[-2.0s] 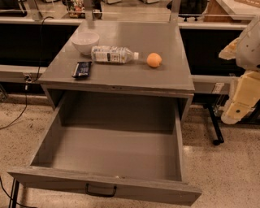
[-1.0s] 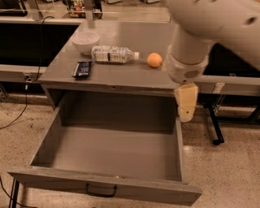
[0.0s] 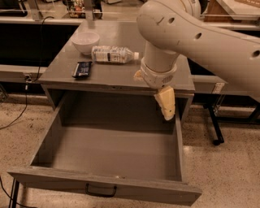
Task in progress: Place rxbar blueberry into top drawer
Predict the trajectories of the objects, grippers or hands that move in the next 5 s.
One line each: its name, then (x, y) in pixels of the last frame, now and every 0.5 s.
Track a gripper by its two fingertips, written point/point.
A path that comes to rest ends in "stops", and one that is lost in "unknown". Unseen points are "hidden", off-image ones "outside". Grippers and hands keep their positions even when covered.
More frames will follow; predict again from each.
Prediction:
robot gripper with yellow fingers: (134, 78)/(168, 119) (119, 69)/(161, 102) (90, 57)/(145, 74) (75, 56)/(131, 68) (74, 57)/(130, 67) (70, 57)/(124, 62) (68, 57)/(118, 58) (67, 61)/(111, 62) (72, 65)/(105, 66) (75, 67)/(100, 67) (76, 67)/(93, 67)

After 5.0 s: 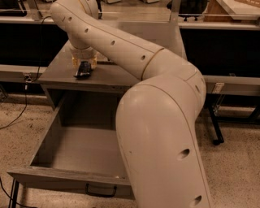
dark blue rxbar blueberry snack bar: (83, 70) (83, 66) (90, 74) (100, 89) (111, 108) (118, 118) (121, 126) (121, 135) (122, 137) (123, 139) (123, 143)
robot gripper with yellow fingers: (76, 67)/(93, 67) (75, 65)/(93, 65) (81, 70)/(101, 73) (91, 84)/(112, 89) (102, 104)/(121, 108) (109, 113)/(127, 116) (113, 122)/(130, 125) (114, 130)/(131, 132) (114, 132)/(131, 134) (115, 133)/(132, 135) (113, 134)/(135, 135)

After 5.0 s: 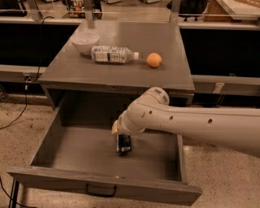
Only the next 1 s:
robot gripper with yellow fingers: (113, 134)/(135, 135) (101, 131)/(144, 135) (96, 130)/(144, 134)

